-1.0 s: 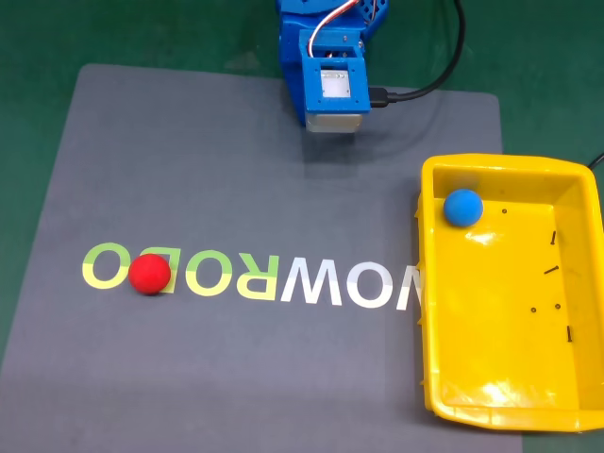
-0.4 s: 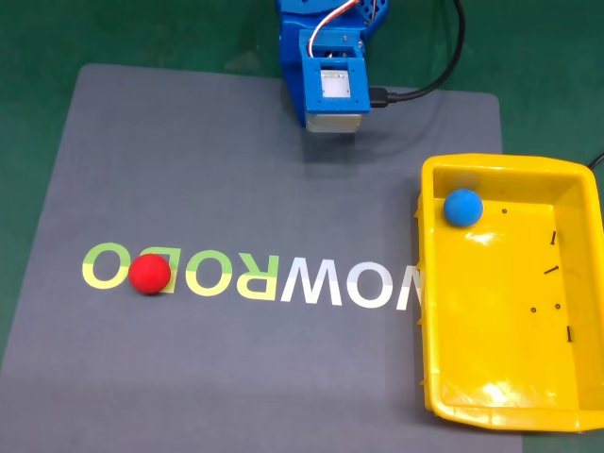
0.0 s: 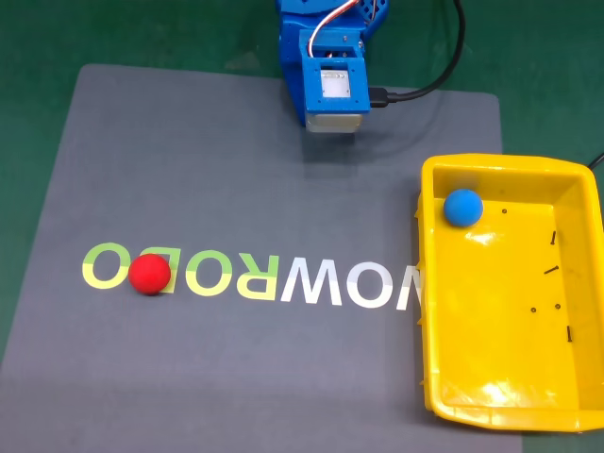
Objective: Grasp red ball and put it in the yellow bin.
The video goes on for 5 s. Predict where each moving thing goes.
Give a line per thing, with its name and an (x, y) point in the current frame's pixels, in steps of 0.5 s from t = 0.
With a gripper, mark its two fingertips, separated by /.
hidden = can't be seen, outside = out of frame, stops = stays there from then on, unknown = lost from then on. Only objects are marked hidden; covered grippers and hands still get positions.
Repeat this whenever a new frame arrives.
red ball: (149, 274) (149, 274) (149, 274) (149, 274) (149, 274) (143, 271) (137, 268) (158, 274) (302, 289) (525, 245) (533, 260)
blue robot gripper: (304, 126)/(355, 126) (300, 142)/(361, 140) (233, 154)/(302, 164) (179, 193)/(252, 206) (125, 232)/(201, 248) (120, 243)/(181, 260) (116, 254)/(162, 271) (136, 265)/(179, 280) (276, 282)/(330, 286) (503, 254)/(544, 227) (504, 251)/(553, 222)

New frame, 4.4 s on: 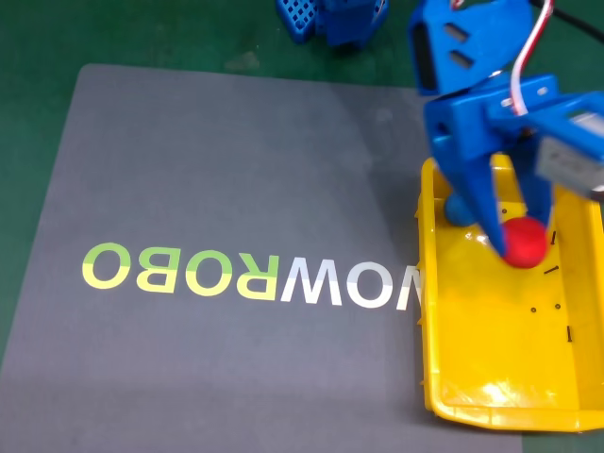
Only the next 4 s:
red ball: (523, 243) (531, 257) (540, 272) (541, 279) stops
blue robot gripper: (503, 255)/(543, 227) (504, 252)/(551, 223) (505, 249)/(560, 218) (411, 205)/(469, 188) (318, 162)/(374, 160) (299, 138)/(352, 139) (300, 126)/(351, 126) stops

